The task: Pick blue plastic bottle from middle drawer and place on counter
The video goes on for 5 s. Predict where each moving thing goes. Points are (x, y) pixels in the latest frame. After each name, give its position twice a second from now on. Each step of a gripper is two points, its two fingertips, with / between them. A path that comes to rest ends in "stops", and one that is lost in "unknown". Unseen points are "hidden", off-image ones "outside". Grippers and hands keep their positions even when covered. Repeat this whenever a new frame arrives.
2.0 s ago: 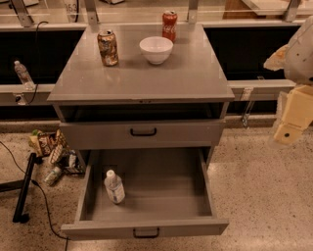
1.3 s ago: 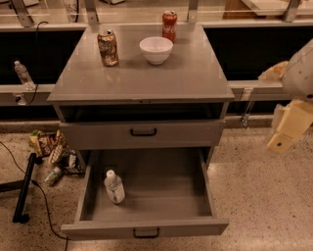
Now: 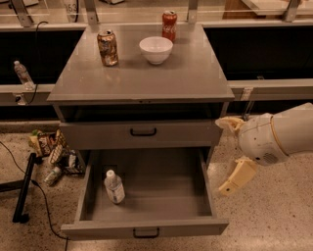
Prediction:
robot gripper with tan fingers: (220, 193)/(216, 122) (193, 194)/(199, 130) (166, 195)/(181, 137) (158, 198)/(173, 144) (150, 202)/(165, 150) (142, 205)/(157, 157) (134, 210)/(149, 163) (127, 207)/(142, 162) (121, 201)/(135, 159) (114, 197)/(126, 157) (108, 195)/(119, 158)

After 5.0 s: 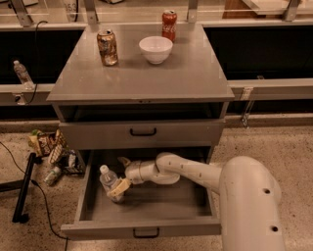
clear plastic bottle with blue label: (112, 185) (110, 179) (107, 175) stops
robot gripper with tan fingers: (108, 195)/(119, 158) (107, 192)/(116, 161) (108, 187)/(112, 168) (110, 184)/(113, 171) (112, 178)/(113, 175) (107, 189)/(121, 168) (104, 198)/(132, 165) (101, 198)/(130, 164) (98, 199)/(126, 163) (97, 200)/(123, 163) (95, 199)/(121, 163)

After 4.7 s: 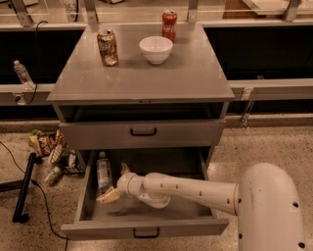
clear plastic bottle with blue label: (104, 174) (104, 174) (103, 174) (101, 173) (102, 169) (103, 165) stops
robot gripper with tan fingers: (96, 200)/(123, 163) (94, 198)/(119, 163) (93, 193)/(113, 165) (92, 189)/(108, 168) (97, 186)/(106, 174) (106, 183)/(108, 179) (117, 184)/(119, 181) (120, 185)/(123, 180) (117, 189)/(126, 176) (120, 191)/(129, 178) (136, 192)/(140, 186)

